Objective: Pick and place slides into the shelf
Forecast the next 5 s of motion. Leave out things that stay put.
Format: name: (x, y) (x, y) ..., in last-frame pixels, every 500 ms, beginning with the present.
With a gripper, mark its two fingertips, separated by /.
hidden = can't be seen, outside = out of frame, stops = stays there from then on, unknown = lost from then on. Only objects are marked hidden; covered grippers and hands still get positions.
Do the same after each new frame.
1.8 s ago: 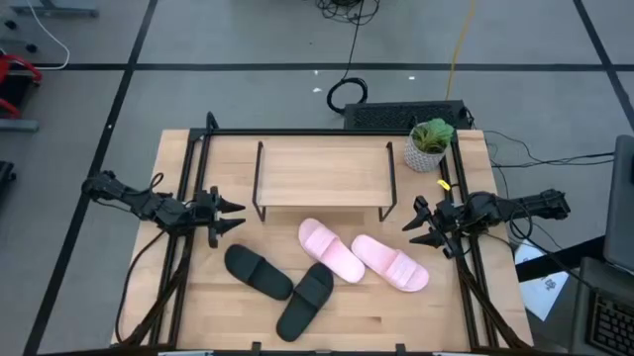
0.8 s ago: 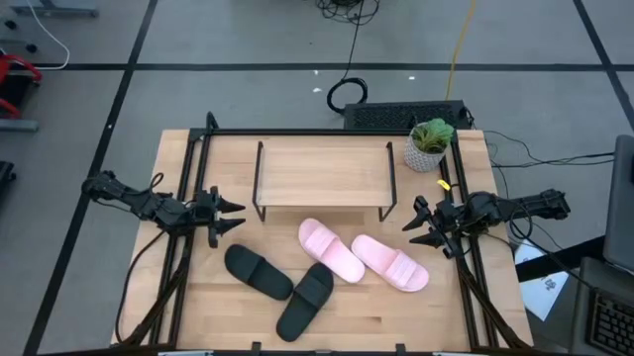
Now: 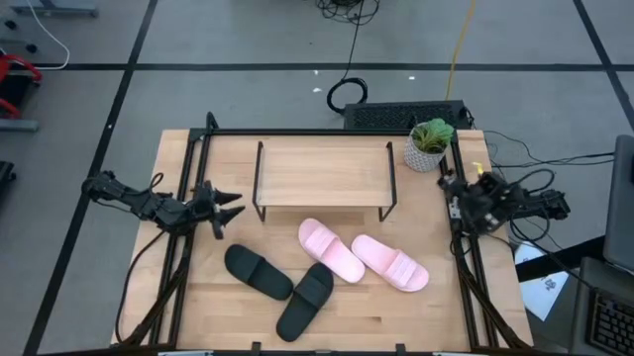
robot's left gripper: (243, 196)/(246, 207) (240, 187)/(242, 196) (229, 175)/(225, 181) (214, 171)/(207, 181) (255, 230)/(251, 245) (281, 290)/(284, 301) (249, 319)/(261, 323) (250, 297)/(263, 300) (252, 290)/(265, 294) (249, 279)/(262, 284) (250, 273)/(263, 279)
robot's right gripper: (462, 198)/(451, 188) (473, 191)/(465, 178) (464, 189)/(457, 175) (474, 185)/(466, 171) (475, 184)/(467, 170) (486, 180)/(475, 168) (492, 192)/(479, 179) (484, 194)/(472, 181) (479, 196)/(468, 183) stops

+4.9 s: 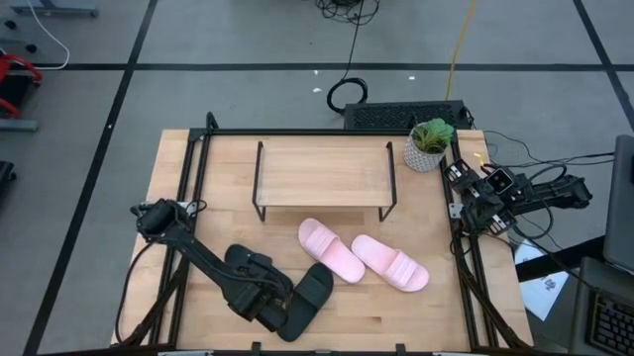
black slide: (259, 272) (259, 272) (259, 272) (259, 272) (259, 272) (260, 281) (272, 278) (299, 248) (311, 208) (301, 175) (291, 175)
robot's left gripper: (250, 275)/(264, 280) (249, 269)/(262, 275) (247, 269)/(260, 275) (241, 269)/(252, 274) (247, 271)/(248, 272) (251, 274)/(251, 274) (248, 286)/(248, 286) (288, 253)/(288, 253) (302, 181)/(302, 181) (294, 146)/(294, 146) (280, 153)/(280, 153)
robot's right gripper: (476, 197)/(464, 184) (475, 197)/(464, 184) (475, 197)/(464, 184) (475, 197)/(463, 184) (472, 198)/(461, 185) (472, 198)/(461, 185) (468, 198)/(457, 185) (450, 188)/(441, 176) stops

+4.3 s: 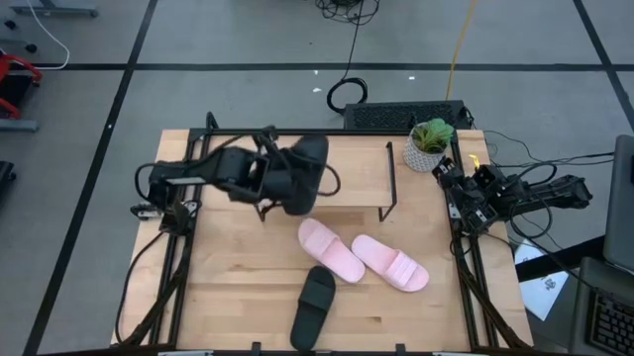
black slide: (305, 175) (295, 175) (285, 174) (276, 175) stops
robot's left gripper: (298, 152)/(298, 152) (285, 149)/(285, 149) (270, 153)/(270, 153) (271, 161)/(271, 161) (272, 162)/(272, 162) (269, 161)/(269, 162) (269, 160)/(270, 165) (270, 161)/(273, 172) (278, 204)/(280, 219) (305, 284)/(305, 300) (309, 308)/(311, 322)
robot's right gripper: (450, 188)/(441, 177) (449, 188)/(440, 177) (446, 181)/(439, 170) (445, 178)/(438, 167) (445, 178)/(438, 167) (443, 179)/(436, 168) (441, 180)/(434, 169) (441, 180)/(434, 169) (441, 180)/(434, 169) (438, 173)/(433, 163) (437, 174)/(431, 164)

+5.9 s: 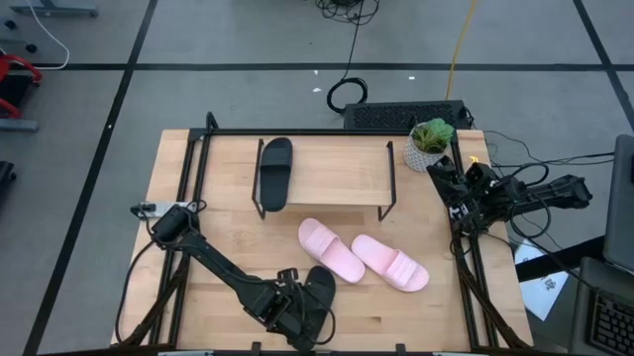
black slide: (313, 308) (312, 308) (312, 306) (312, 306) (309, 309) (309, 298) (326, 211) (330, 145) (317, 148) (309, 167) (307, 172)
robot's left gripper: (306, 296)/(309, 309) (305, 295)/(307, 308) (306, 291)/(308, 305) (305, 286)/(308, 299) (308, 286)/(308, 288) (296, 286)/(296, 286) (322, 169)/(322, 169) (315, 111)/(315, 111) (305, 132)/(305, 132) (297, 151)/(297, 151) (295, 155)/(295, 155)

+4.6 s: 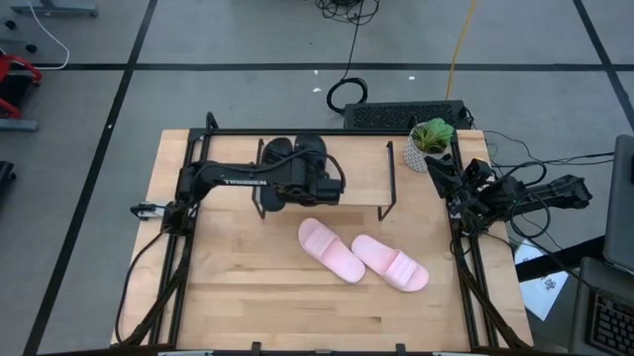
robot's left gripper: (297, 152)/(297, 152) (295, 155)/(295, 155) (294, 156)/(294, 156) (291, 162)/(291, 162) (288, 164)/(291, 166) (287, 164)/(293, 168) (289, 165)/(298, 171) (289, 167)/(299, 174) (288, 166)/(298, 172) (287, 167)/(298, 173) (301, 217)/(309, 227)
robot's right gripper: (428, 167)/(425, 158) (428, 167)/(425, 158) (428, 167)/(425, 158) (428, 167)/(425, 158) (428, 167)/(425, 158) (428, 167)/(425, 158) (428, 167)/(425, 158) (428, 167)/(425, 159) (427, 168)/(424, 159) (427, 167)/(424, 159) (430, 181)/(424, 172)

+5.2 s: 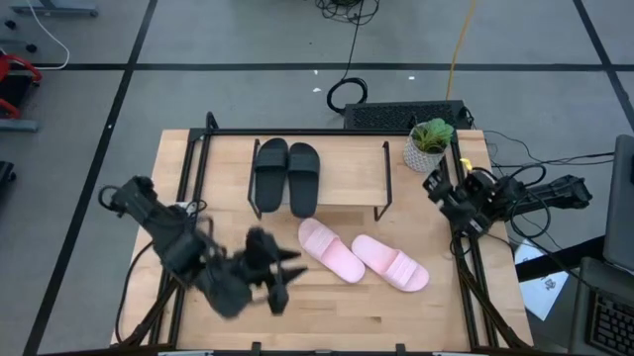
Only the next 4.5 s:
robot's left gripper: (304, 256)/(311, 269) (321, 290)/(329, 300) (332, 277)/(340, 287) (307, 285)/(316, 294) (256, 291)/(267, 297) (246, 293)/(257, 300) stops
robot's right gripper: (441, 209)/(430, 198) (449, 230)/(436, 217) (423, 242)/(412, 228) (392, 264)/(384, 251) (355, 267)/(350, 254) (343, 264)/(339, 253) (336, 258)/(332, 249) (333, 252)/(329, 244) stops

